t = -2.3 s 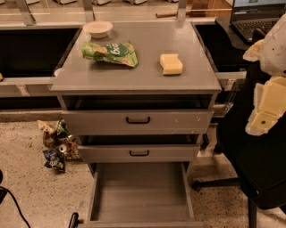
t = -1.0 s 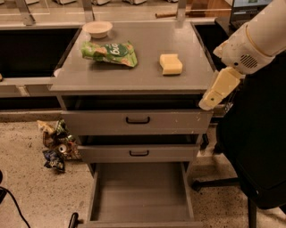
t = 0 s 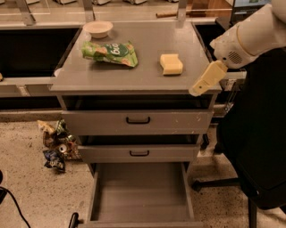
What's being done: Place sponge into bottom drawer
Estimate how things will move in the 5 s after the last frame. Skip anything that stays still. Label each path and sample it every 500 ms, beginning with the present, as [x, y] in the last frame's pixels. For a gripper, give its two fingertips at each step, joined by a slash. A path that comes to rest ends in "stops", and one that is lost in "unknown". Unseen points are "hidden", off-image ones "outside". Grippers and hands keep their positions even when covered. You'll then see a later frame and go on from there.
yellow sponge: [171, 64] [171, 64] [171, 64] [171, 64] [171, 64] [171, 64] [171, 63] [171, 62] [172, 61] [175, 53] [175, 49]
robot gripper: [193, 93]/[193, 89] [184, 89]/[185, 82] [175, 85]/[177, 76] [168, 82]/[172, 72] [166, 81]/[169, 69] [163, 77]/[167, 64] [163, 74]/[166, 63] [164, 73]/[167, 63] [165, 71]/[168, 62] [172, 63]/[171, 54] [172, 60]/[172, 51]

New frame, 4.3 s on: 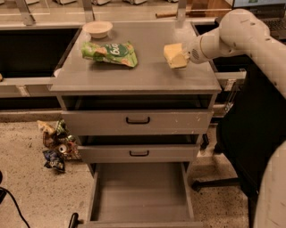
yellow sponge: [175, 55] [175, 51] [176, 46] [172, 52] [170, 61] [167, 73] [155, 97] [146, 118] [144, 128] [139, 146] [135, 160]
robot gripper: [172, 64]/[171, 55] [172, 61]/[172, 52] [172, 57]/[172, 49] [170, 65]/[172, 52] [169, 75]/[172, 59] [167, 87]/[170, 69] [157, 112]/[159, 93] [148, 132]/[150, 114] [145, 143]/[147, 124] [138, 160]/[142, 143] [133, 172]/[137, 157]

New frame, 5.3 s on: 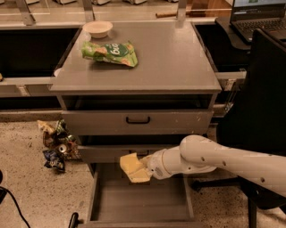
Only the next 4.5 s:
yellow sponge: [133, 166] [136, 171] [141, 178] [142, 181] [142, 182] [144, 185] [145, 189] [145, 191] [144, 192] [148, 193]
robot gripper: [130, 177]/[135, 163] [132, 183]/[137, 169] [137, 190]/[141, 176] [139, 191]/[143, 179] [139, 192]/[143, 180] [140, 195]/[144, 184] [142, 198]/[146, 187] [142, 199]/[146, 189] [141, 200]/[145, 191] [140, 203]/[145, 190]

